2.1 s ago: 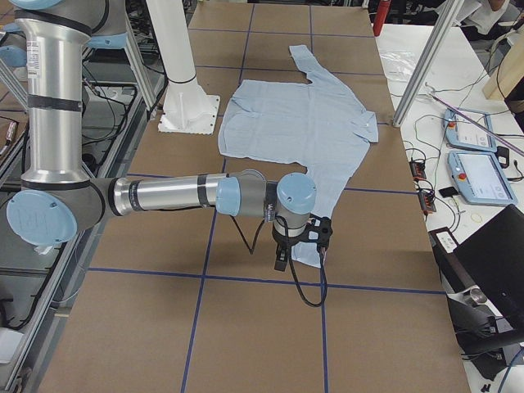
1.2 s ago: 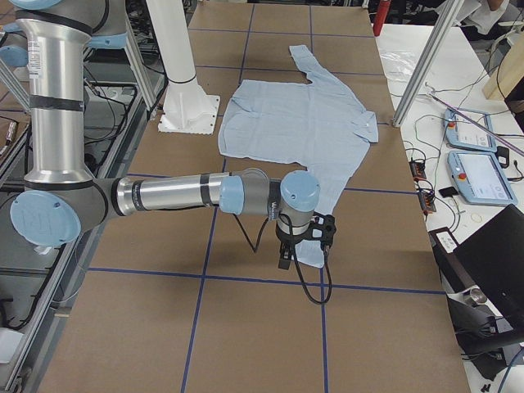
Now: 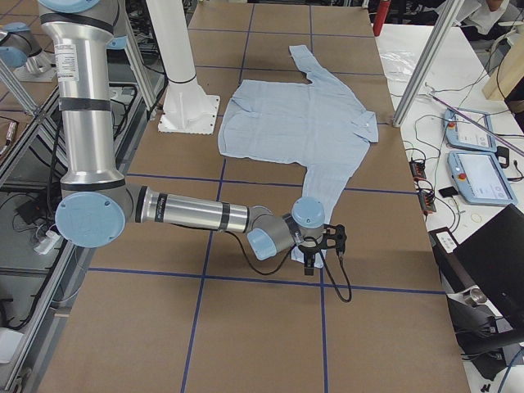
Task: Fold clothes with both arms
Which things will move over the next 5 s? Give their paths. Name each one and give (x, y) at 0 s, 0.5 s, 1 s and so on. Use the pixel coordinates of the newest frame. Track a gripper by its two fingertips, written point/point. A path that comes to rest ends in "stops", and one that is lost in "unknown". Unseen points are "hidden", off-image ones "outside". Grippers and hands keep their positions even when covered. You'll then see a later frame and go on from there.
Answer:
robot's right gripper: (311, 245)/(310, 270) (310, 243)/(311, 266) (307, 245)/(307, 267) (309, 249)/(309, 266) (309, 251)/(309, 266) (308, 252)/(308, 267) (308, 255)/(308, 265) (313, 256)/(313, 257) (326, 227)/(326, 227) (346, 156)/(346, 156) (346, 104)/(346, 104)

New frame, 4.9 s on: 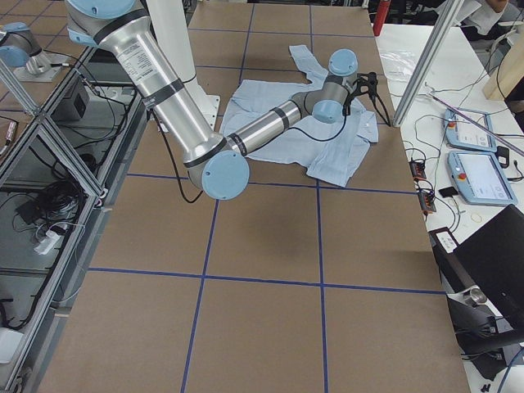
robot's left gripper: outside/(305, 1) outside/(305, 1) outside/(305, 1) outside/(305, 2) outside/(306, 2) (310, 3)/(310, 9) (303, 20)/(306, 26) (296, 35)/(300, 40) (293, 40)/(297, 45) stops
robot's right gripper: (347, 108)/(347, 109) (336, 84)/(336, 84) (331, 94)/(331, 94) (330, 79)/(331, 83) (327, 69)/(331, 83) (327, 79)/(330, 91) (330, 96)/(334, 109) (329, 111)/(335, 125) (327, 114)/(333, 129) stops

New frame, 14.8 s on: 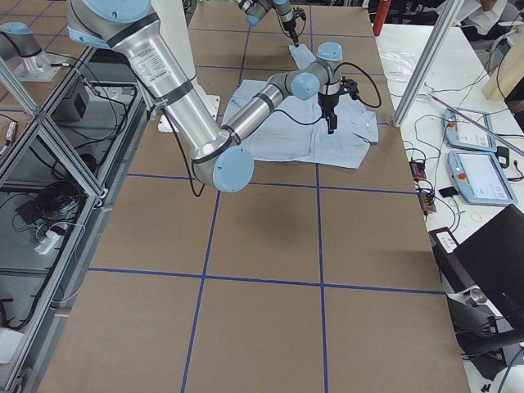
robot's left gripper: (295, 44)/(297, 47) (296, 45)/(296, 46) (297, 45)/(297, 45) (305, 42)/(305, 42) (324, 51)/(324, 51) (343, 59)/(343, 59) (343, 76)/(343, 76) (324, 107)/(324, 107) (310, 123)/(315, 125) (311, 117)/(321, 120) (301, 96)/(307, 102)
robot's right gripper: (324, 119)/(330, 133) (324, 119)/(330, 134) (324, 120)/(330, 135) (321, 124)/(326, 139) (315, 138)/(320, 154) (313, 156)/(318, 174) (313, 162)/(318, 180) (314, 163)/(319, 181) (315, 160)/(321, 178) (317, 155)/(322, 173) (306, 145)/(308, 163)

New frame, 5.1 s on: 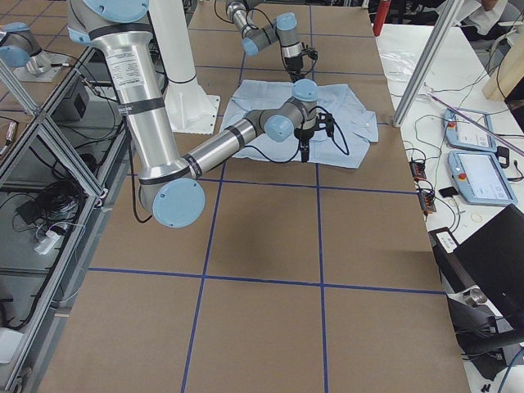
robot's left gripper: (298, 92)/(304, 98) (288, 75)/(290, 82) (282, 68)/(283, 74) (279, 63)/(280, 70) (278, 63)/(279, 69) (278, 63)/(279, 69) (279, 63)/(279, 69) (279, 63)/(280, 70) (277, 63)/(278, 70) (258, 68)/(259, 77) (252, 75)/(254, 84)
robot's right gripper: (302, 143)/(304, 161) (275, 132)/(274, 149) (254, 140)/(252, 157) (240, 147)/(237, 163) (233, 148)/(231, 163) (229, 150)/(228, 162) (228, 153)/(228, 159) (228, 155)/(228, 155) (228, 150)/(228, 150) (231, 144)/(231, 144) (232, 144)/(232, 144)

